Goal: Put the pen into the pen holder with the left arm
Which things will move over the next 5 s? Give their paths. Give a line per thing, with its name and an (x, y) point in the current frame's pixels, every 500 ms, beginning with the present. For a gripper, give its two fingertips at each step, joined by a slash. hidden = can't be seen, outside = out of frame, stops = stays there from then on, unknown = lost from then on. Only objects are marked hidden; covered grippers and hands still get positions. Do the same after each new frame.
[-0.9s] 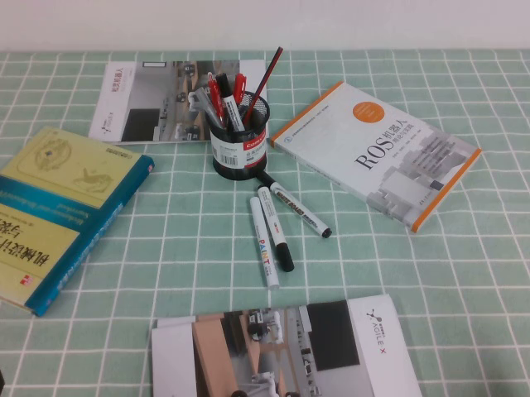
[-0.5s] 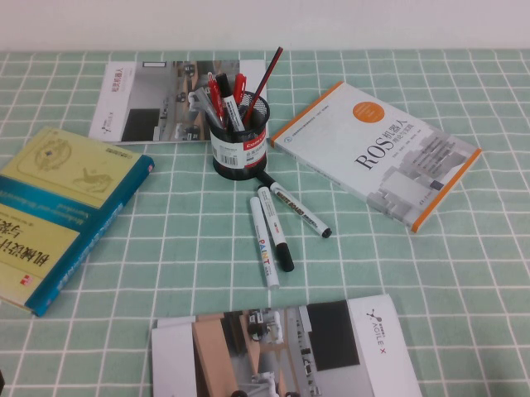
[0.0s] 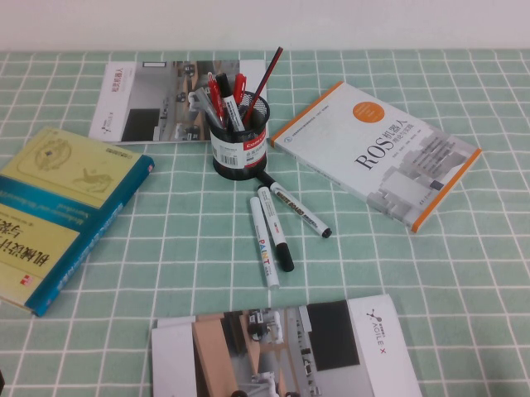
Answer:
white paint marker: (264, 243) (264, 243) (264, 243) (264, 243) (264, 243) (264, 243) (264, 243) (264, 244) (262, 251) (296, 187) (283, 45)
white marker with black cap: (276, 229) (276, 229) (276, 229) (276, 229) (276, 229) (276, 229) (276, 229) (278, 229) (287, 226) (293, 224) (293, 223)
white marker with black cap: (294, 203) (294, 203) (294, 203) (294, 203) (294, 203) (294, 203) (294, 203) (294, 203) (297, 202) (304, 198) (309, 195)
robot's left gripper: outside outside outside (63, 296)/(63, 296) (168, 253)/(168, 253) (282, 246)/(282, 246) (260, 225)/(288, 229) (242, 233)/(270, 234) (248, 245)/(260, 245) (285, 217)/(294, 218) (281, 55)/(291, 58)

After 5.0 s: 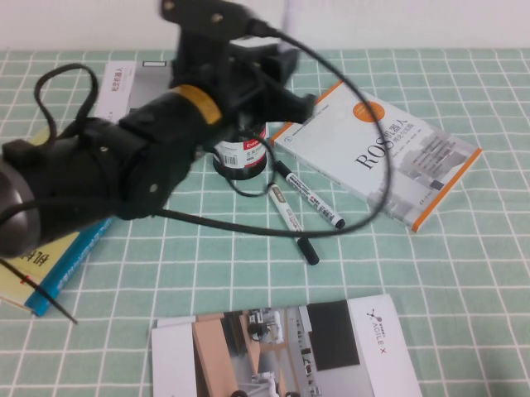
white paint marker: (283, 45) (241, 55) (222, 56) (219, 51) (224, 75) (224, 91) (228, 119) stops
robot's left gripper: (281, 55)/(291, 58) (221, 61)/(229, 62) (225, 78)/(232, 78) (220, 60)/(228, 60) (224, 80)/(232, 81) (214, 87)/(233, 88) (199, 64)/(226, 66) (145, 76)/(146, 76) (65, 233)/(66, 233) outside outside

